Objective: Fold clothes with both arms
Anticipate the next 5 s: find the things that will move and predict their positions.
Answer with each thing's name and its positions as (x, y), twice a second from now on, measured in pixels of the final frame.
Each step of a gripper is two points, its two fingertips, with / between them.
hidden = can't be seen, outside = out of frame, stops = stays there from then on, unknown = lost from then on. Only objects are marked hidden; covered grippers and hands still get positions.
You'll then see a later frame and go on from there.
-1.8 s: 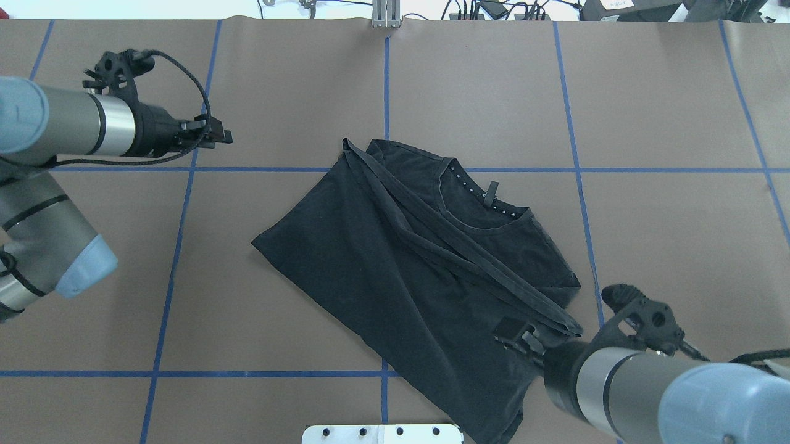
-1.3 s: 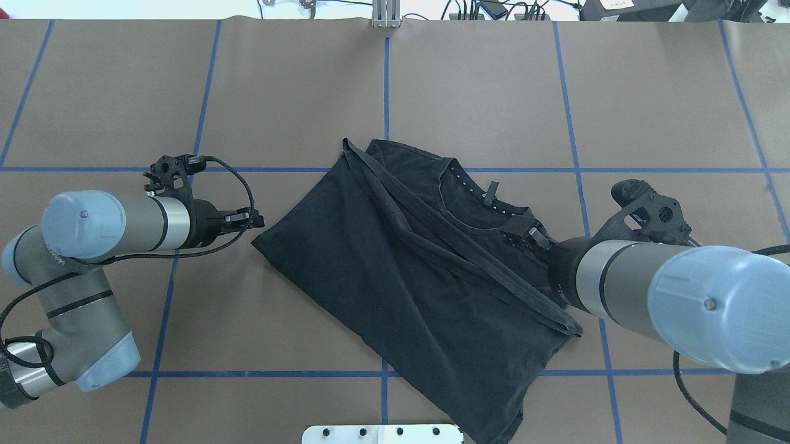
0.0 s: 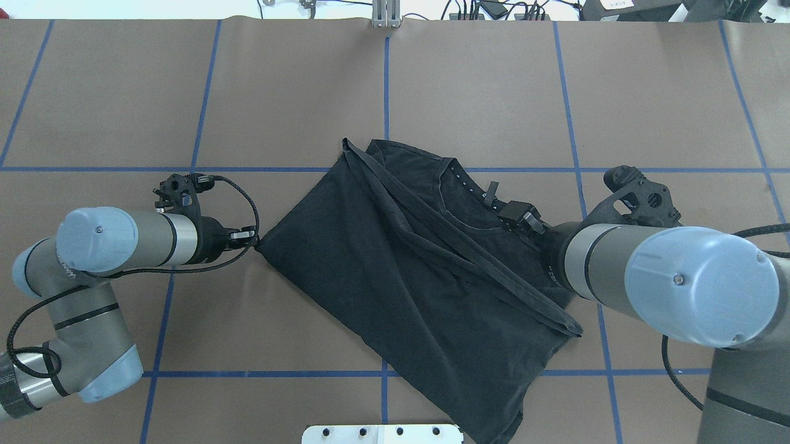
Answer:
black T-shirt: (426, 270) (426, 270) (408, 245) (388, 217) (381, 198) stops
robot's left gripper: (257, 240)/(258, 240) (259, 234)/(259, 234) (267, 151)/(267, 151) (292, 73)/(292, 73) (313, 38)/(316, 38) (291, 37)/(318, 35) (241, 79)/(267, 78) (217, 94)/(243, 93) stops
robot's right gripper: (509, 226)/(553, 267) (510, 225)/(553, 266) (511, 223)/(555, 265) (513, 223)/(556, 264) (510, 224)/(553, 265) (482, 225)/(524, 264) (434, 260)/(485, 281) (413, 303)/(455, 296) (420, 313)/(441, 305) (415, 318)/(436, 310) (420, 316)/(427, 313)

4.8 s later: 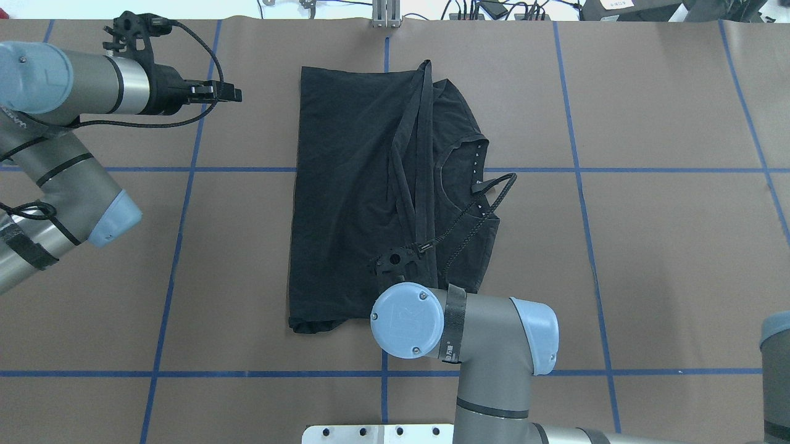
black T-shirt: (381, 199) (381, 199) (381, 199) (388, 205) (397, 215) stops
robot's right gripper: (417, 317)/(431, 311) (424, 313)/(424, 313) (432, 301)/(432, 301) (482, 329)/(482, 329) (487, 334)/(489, 334) (466, 313)/(502, 317) (448, 282)/(491, 310) (451, 276)/(486, 307) (457, 288)/(491, 316) (460, 293)/(491, 318) (469, 298)/(483, 310)

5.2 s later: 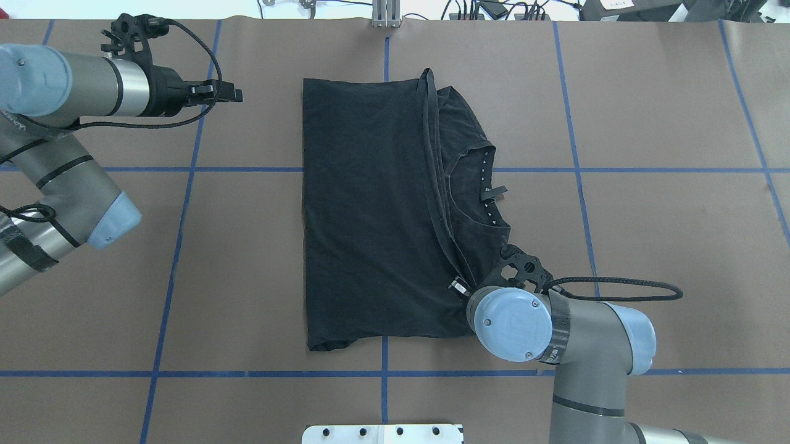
black T-shirt: (397, 215) (397, 215) (400, 219) (403, 224) (406, 229) (408, 232) (410, 233) (410, 234) (410, 234) (411, 235) (414, 241)
robot's left gripper: (216, 99)/(242, 96) (216, 99)/(242, 96) (217, 99)/(242, 96) (246, 119)/(269, 108) (282, 224)/(302, 207) (301, 316)/(321, 300) (309, 345)/(327, 332) (312, 361)/(329, 350) (314, 365)/(329, 356) (322, 363)/(324, 362) (329, 361)/(329, 361)
robot's right gripper: (472, 300)/(480, 307) (473, 302)/(475, 303) (483, 305)/(484, 306) (484, 311)/(485, 312) (487, 320)/(488, 321) (491, 324)/(492, 325) stops

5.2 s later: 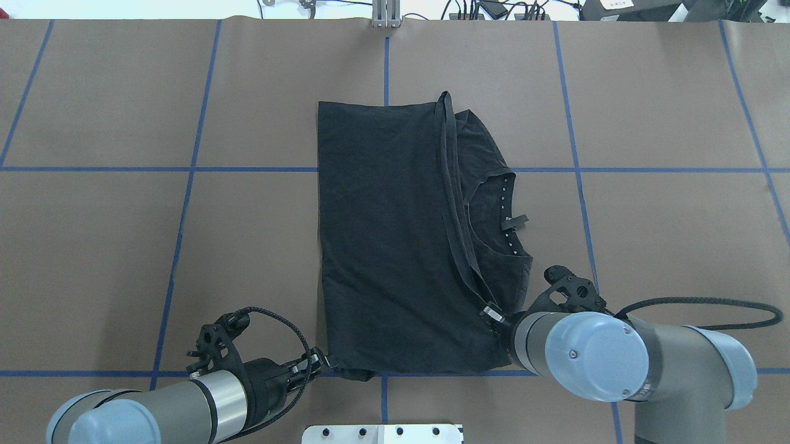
black T-shirt: (416, 244) (417, 235) (418, 216) (418, 197) (417, 184) (415, 171) stops
robot's left gripper: (334, 360)/(334, 360) (337, 328)/(337, 328) (325, 247)/(325, 247) (328, 179)/(328, 179) (324, 126)/(324, 126) (314, 101)/(315, 100) (298, 82)/(315, 70) (294, 69)/(313, 56) (274, 65)/(294, 55) (158, 72)/(179, 75) outside/(24, 79)
robot's right gripper: (499, 332)/(500, 333) (510, 326)/(512, 327) (514, 263)/(515, 264) (496, 195)/(497, 196) (487, 142)/(488, 143) (481, 116)/(482, 117) (467, 80)/(476, 87) (465, 34)/(502, 58) (489, 62)/(528, 86) (602, 90)/(648, 103) (763, 112)/outside

